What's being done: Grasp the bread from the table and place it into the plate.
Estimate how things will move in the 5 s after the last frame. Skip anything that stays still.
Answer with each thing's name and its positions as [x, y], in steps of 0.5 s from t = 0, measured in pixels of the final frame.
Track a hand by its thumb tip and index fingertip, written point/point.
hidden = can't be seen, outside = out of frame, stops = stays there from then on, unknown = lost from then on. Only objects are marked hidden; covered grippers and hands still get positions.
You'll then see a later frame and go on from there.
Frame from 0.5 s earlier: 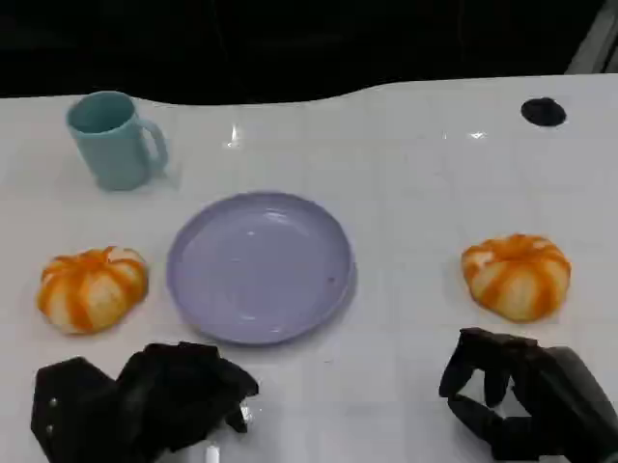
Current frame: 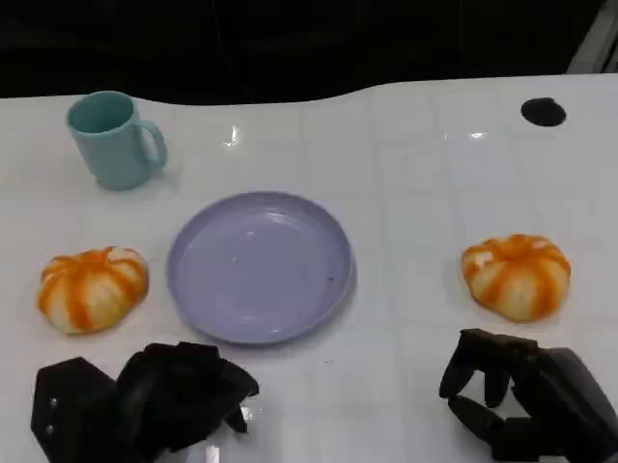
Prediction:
orange-striped bread roll: [517, 277] [517, 277] [517, 277] [517, 277] [517, 277] [517, 277] [517, 277] [517, 277] [517, 273] [494, 265] [466, 257]
right robot hand: [450, 399]/[443, 395] [449, 392]/[435, 368] [447, 385]/[427, 342] [446, 378]/[419, 316] [470, 358]/[445, 285] [494, 337]/[470, 254] [512, 322]/[488, 229] [502, 324]/[474, 233] [501, 317]/[473, 246] [476, 306]/[453, 255] [447, 300]/[427, 260]

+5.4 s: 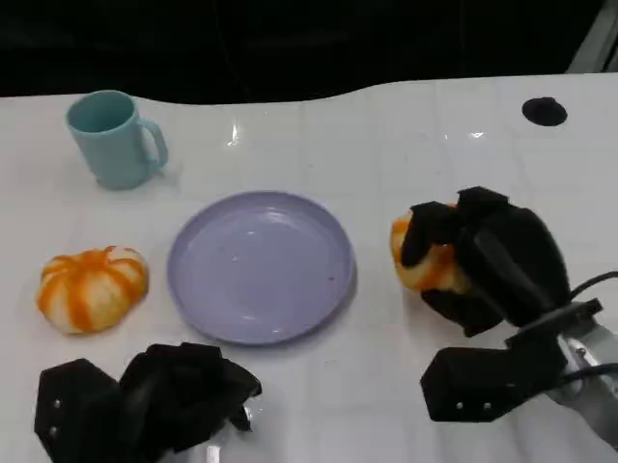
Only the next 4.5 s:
orange-striped bread roll: [444, 250] [358, 257] [317, 243] [276, 256] [263, 287] stops
right robot hand: [423, 294]/[407, 264] [341, 297]/[325, 268] [296, 282]/[283, 255] [270, 300]/[226, 235] [274, 316]/[237, 213] [330, 340]/[288, 227] [388, 350]/[352, 282] [442, 379]/[429, 375] [445, 386]/[433, 380] [448, 392]/[438, 386]

